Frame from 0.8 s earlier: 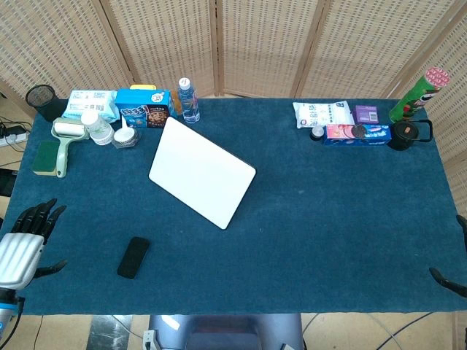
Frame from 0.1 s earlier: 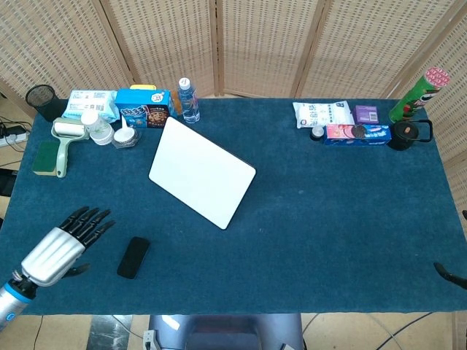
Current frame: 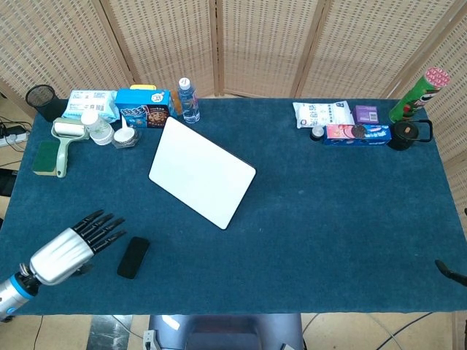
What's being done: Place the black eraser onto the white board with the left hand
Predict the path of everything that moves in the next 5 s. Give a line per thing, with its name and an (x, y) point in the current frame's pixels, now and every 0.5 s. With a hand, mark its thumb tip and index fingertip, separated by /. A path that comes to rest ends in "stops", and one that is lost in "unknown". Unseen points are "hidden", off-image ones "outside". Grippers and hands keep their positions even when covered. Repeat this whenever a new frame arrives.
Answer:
black eraser: (134, 257) (134, 257) (134, 257) (134, 257) (132, 257) (139, 233) (165, 193) (181, 174) (187, 166) stops
left robot hand: (93, 266)/(126, 232) (108, 260)/(144, 254) (116, 265)/(154, 265) (121, 266)/(158, 269) (122, 263)/(151, 267) (128, 243)/(155, 241) (158, 203)/(181, 194) (175, 185)/(197, 172) (180, 177)/(202, 162) (179, 177)/(211, 150) (167, 182)/(193, 150)

